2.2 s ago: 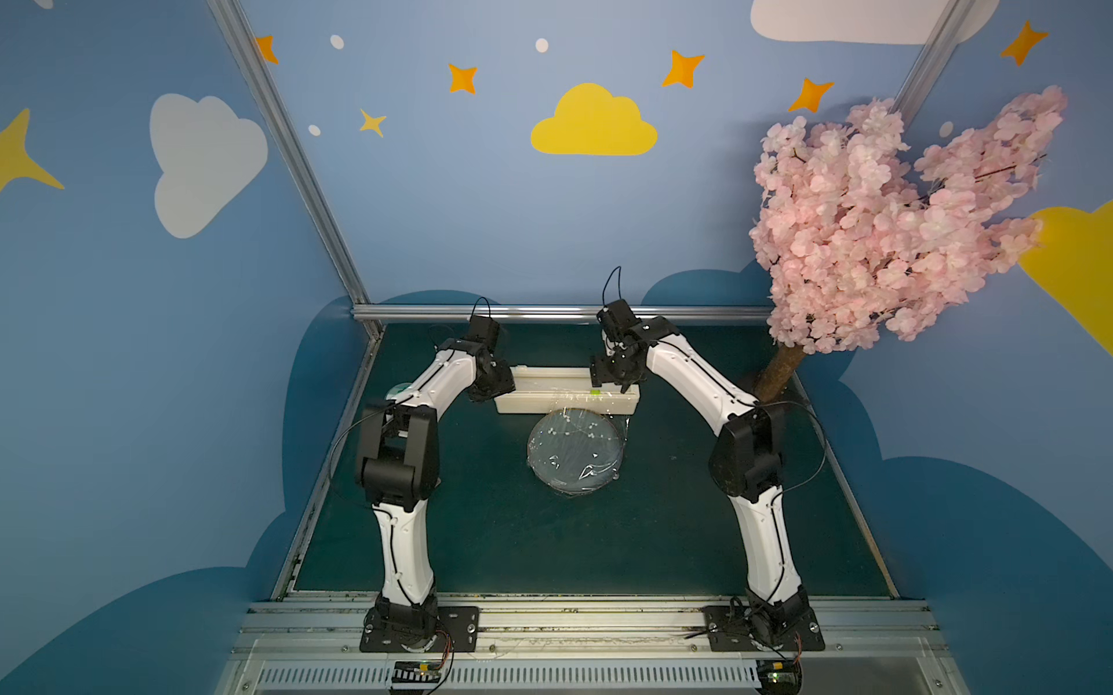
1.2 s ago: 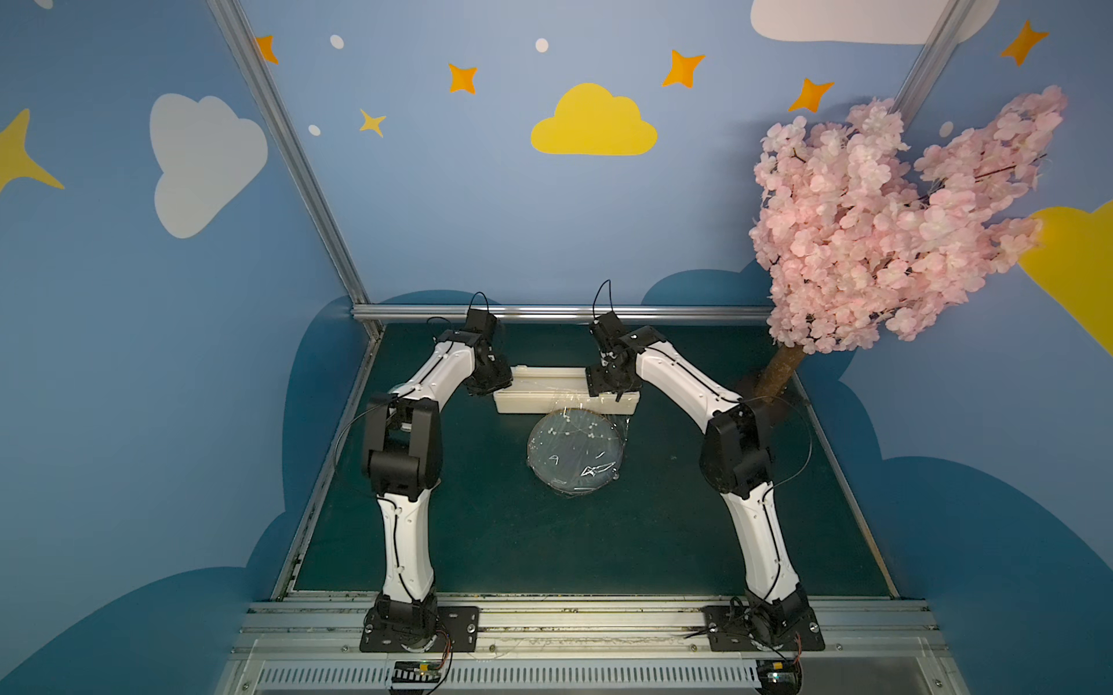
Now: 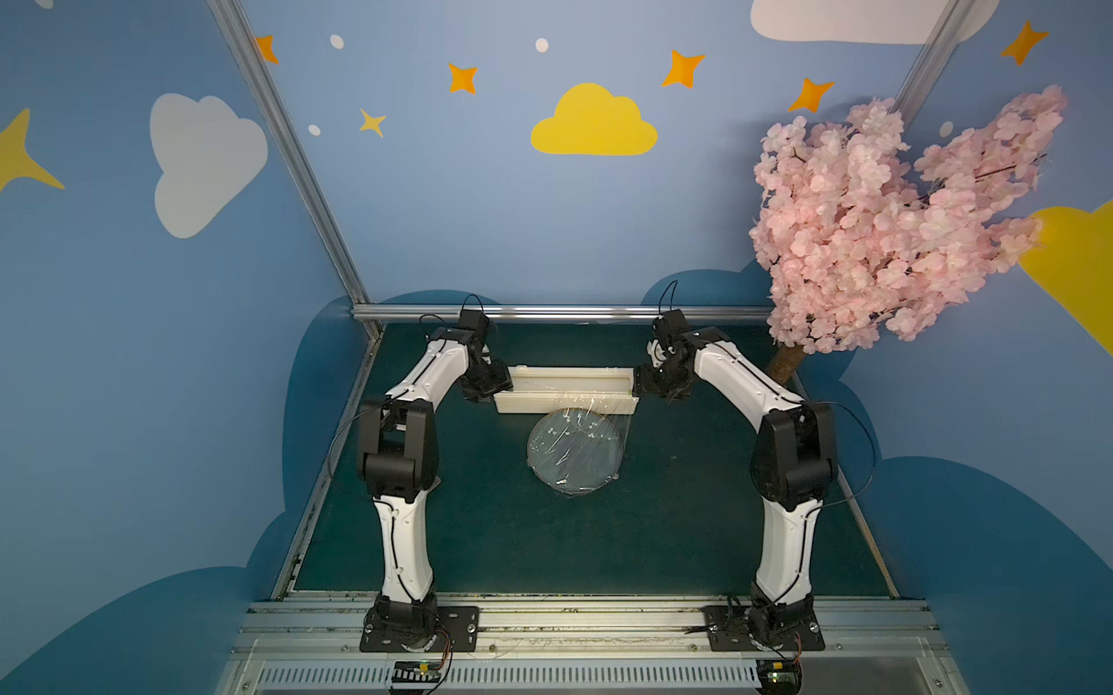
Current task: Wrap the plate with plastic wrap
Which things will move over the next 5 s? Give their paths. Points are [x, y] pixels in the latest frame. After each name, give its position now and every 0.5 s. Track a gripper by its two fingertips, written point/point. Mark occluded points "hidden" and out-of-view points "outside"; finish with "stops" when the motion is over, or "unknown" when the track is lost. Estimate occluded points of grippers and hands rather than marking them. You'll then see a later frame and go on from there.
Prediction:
white plastic wrap dispenser: [567, 389] [567, 389] [566, 371] stops
robot's left gripper: [489, 397]/[510, 389] [515, 409]/[533, 396] [520, 372]/[537, 361] [550, 385]/[566, 382] [549, 394]/[560, 393] [557, 396]/[568, 393] [557, 398]/[567, 396] [561, 398]/[561, 398] [554, 397]/[555, 397] [529, 385]/[529, 385] [519, 394]/[519, 394]
robot's right gripper: [633, 393]/[661, 395] [613, 405]/[636, 411] [609, 366]/[628, 374] [626, 400]/[646, 407] [629, 413]/[647, 420] [627, 415]/[645, 422] [627, 414]/[644, 421] [626, 413]/[639, 418] [620, 408]/[620, 408] [615, 399]/[615, 399] [617, 391]/[617, 391]

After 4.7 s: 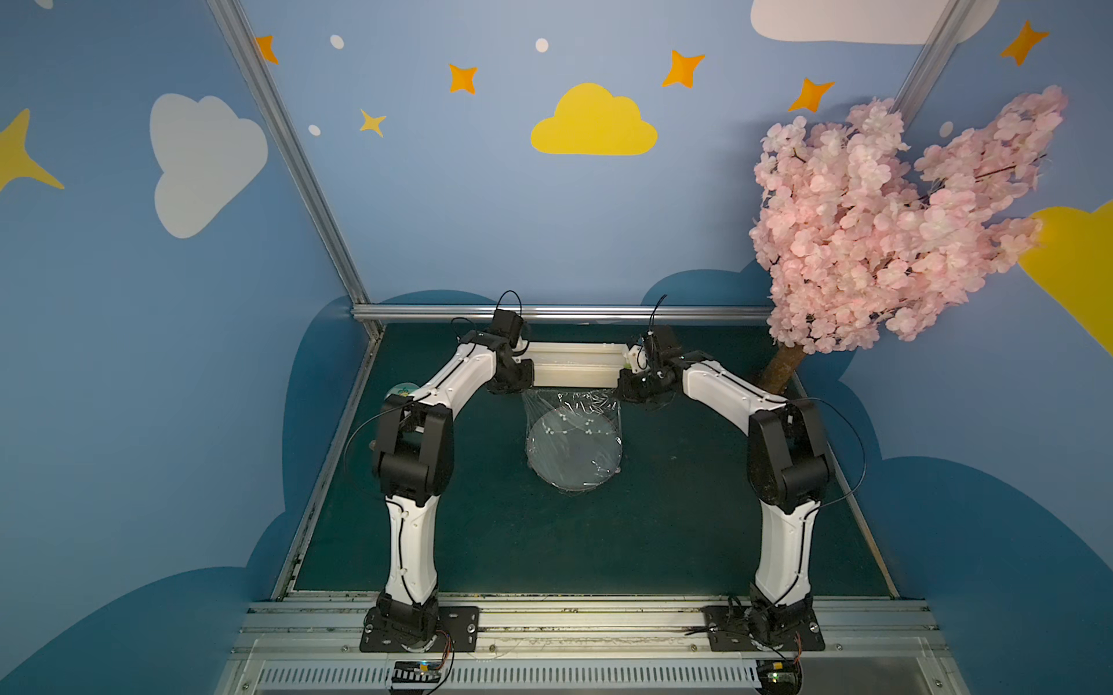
robot's left gripper: [521, 386]/[521, 386] [516, 398]/[517, 398] [516, 403]/[516, 403] [499, 391]/[518, 391] [536, 397]/[553, 396] [534, 420]/[548, 417] [530, 425]/[545, 421] [531, 440]/[543, 434] [520, 435]/[538, 423] [521, 419]/[531, 406] [534, 429]/[543, 410]
robot's right gripper: [615, 393]/[615, 393] [617, 394]/[617, 394] [615, 404]/[615, 404] [622, 399]/[632, 400] [603, 402]/[608, 403] [606, 415]/[616, 419] [608, 449]/[624, 457] [589, 443]/[596, 450] [597, 442]/[598, 444] [614, 431]/[616, 432] [614, 431]/[616, 432]

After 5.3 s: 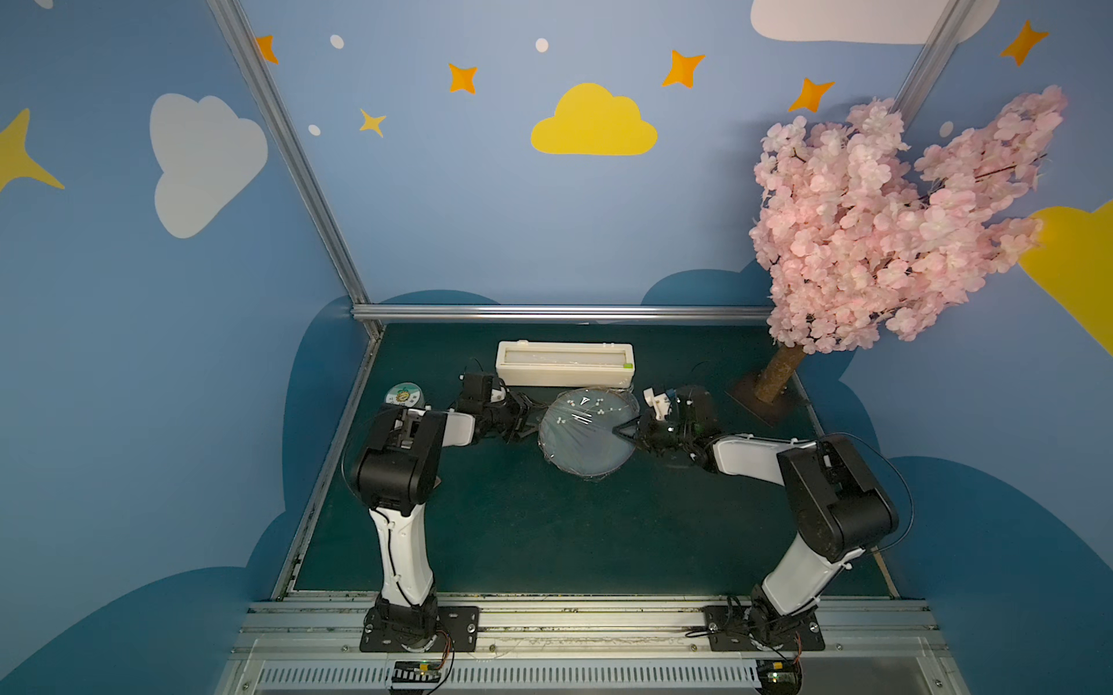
robot's left gripper: [539, 424]/[547, 406] [542, 417]/[542, 417] [521, 423]/[531, 407] [546, 437]/[555, 425] [544, 444]/[555, 435] [553, 444]/[553, 444] [550, 444]/[550, 444] [547, 446]/[553, 438] [524, 415]/[543, 404] [546, 405]/[560, 400] [551, 409]/[563, 404]

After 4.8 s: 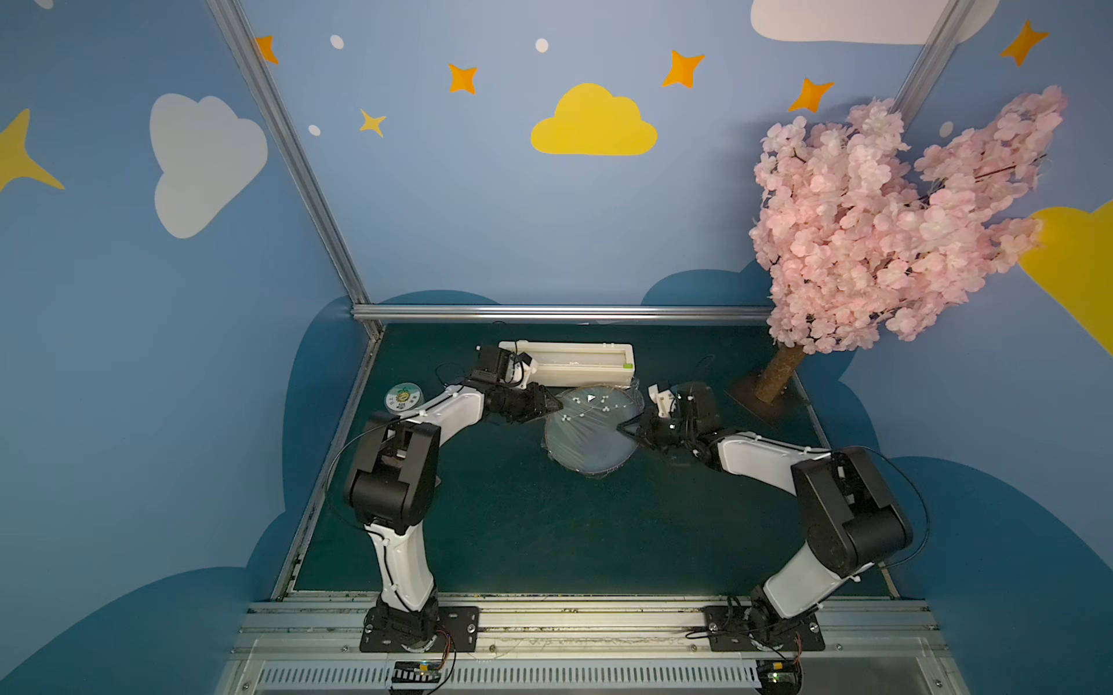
round grey plate: [593, 431] [592, 430] [591, 429] [594, 427] [598, 433] [598, 435] [596, 436] [594, 432] [589, 435] [582, 443] [580, 451]
clear plastic wrap sheet: [593, 427] [592, 426] [591, 426] [594, 423] [598, 428] [597, 431] [596, 433] [593, 429] [588, 433] [582, 442] [580, 451]
robot's left gripper: [549, 410]/[561, 405] [554, 410]/[568, 404] [560, 417]/[567, 413] [564, 418]/[565, 417] [568, 419]/[569, 418] [569, 420]/[571, 419] [568, 420]/[569, 419] [564, 412]/[565, 411] [560, 409]/[564, 407] [509, 422]/[532, 411] [506, 440]/[529, 428]
robot's right gripper: [618, 426]/[620, 428] [618, 425]/[620, 427] [617, 423]/[618, 425] [616, 422]/[618, 424] [633, 404]/[649, 413] [614, 378]/[629, 383] [610, 398]/[618, 404] [612, 398]/[617, 402] [612, 402]/[613, 403] [610, 432]/[612, 433] [603, 431]/[607, 433]

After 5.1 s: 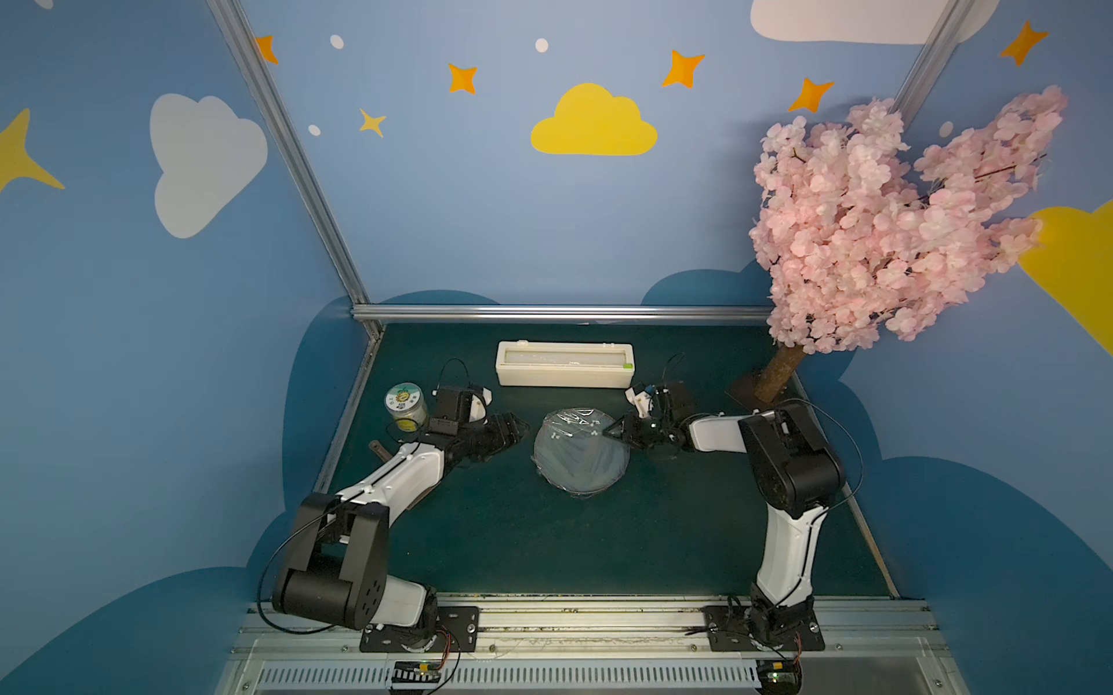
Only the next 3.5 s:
robot's left gripper: [505, 440]/[528, 427] [488, 439]/[521, 425] [474, 456]/[509, 440] [471, 454]/[507, 438] [442, 426]/[485, 426] [428, 426]/[470, 426] [421, 419]/[463, 415] [422, 419]/[463, 415]
robot's right gripper: [605, 432]/[610, 435] [642, 419]/[672, 425] [722, 432]/[765, 437] [717, 433]/[758, 438] [712, 417]/[752, 420] stops

